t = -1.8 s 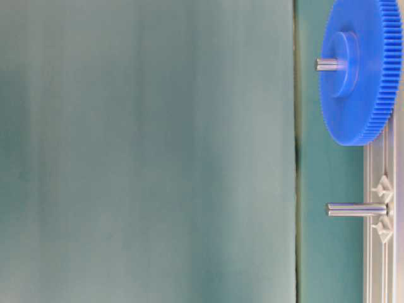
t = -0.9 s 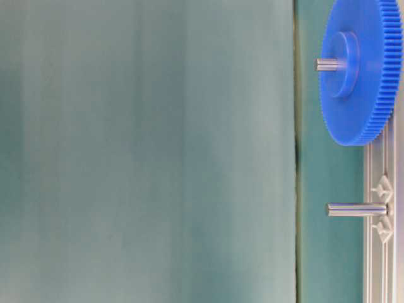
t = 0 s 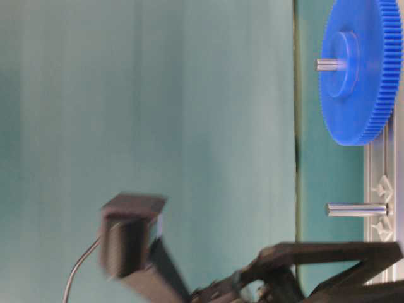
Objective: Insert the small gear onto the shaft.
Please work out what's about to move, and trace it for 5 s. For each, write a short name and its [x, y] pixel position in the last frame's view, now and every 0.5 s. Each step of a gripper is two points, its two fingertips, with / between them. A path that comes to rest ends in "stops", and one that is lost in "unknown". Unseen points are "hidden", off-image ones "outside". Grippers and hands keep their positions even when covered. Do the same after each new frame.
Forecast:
small blue gear: hidden hidden hidden hidden hidden hidden hidden [389, 210] [332, 208] [275, 206] [257, 197]
black robot gripper: [403, 287]/[401, 251] [403, 267]/[403, 234] [403, 254]/[403, 223] [403, 253]/[403, 223] [403, 248]/[403, 221] [403, 245]/[403, 221] [403, 238]/[403, 216] [391, 226]/[387, 205] [332, 222]/[322, 202] [272, 217]/[258, 200] [252, 207]/[233, 192]

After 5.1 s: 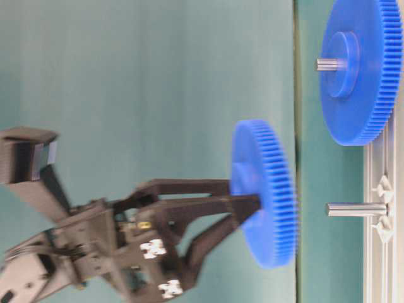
small blue gear: [264, 193] [306, 207] [331, 212] [328, 207] [330, 195] [328, 213] [337, 212] [338, 211] [358, 211] stops
black robot gripper: [259, 202]/[240, 188] [304, 215]/[281, 199] [329, 220]/[304, 202] [327, 213]/[303, 197] [328, 195]/[306, 183] [327, 223]/[303, 207] [335, 221]/[312, 205] [335, 219]/[314, 204] [330, 222]/[305, 208] [322, 221]/[297, 207] [297, 241]/[277, 227]

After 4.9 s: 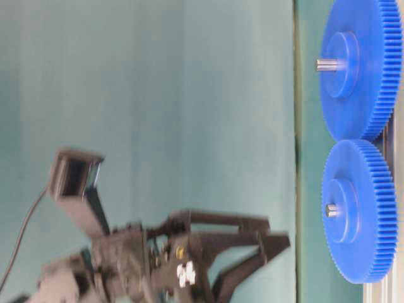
small blue gear: [360, 211] [361, 212] [362, 212] [362, 212] [365, 212] [370, 211] stops
black robot gripper: [289, 240]/[269, 224] [327, 247]/[305, 235] [365, 254]/[340, 247] [312, 202]/[304, 199] [354, 181]/[348, 176] [353, 263]/[331, 248] [295, 294]/[275, 277] [227, 302]/[216, 284] outside outside outside

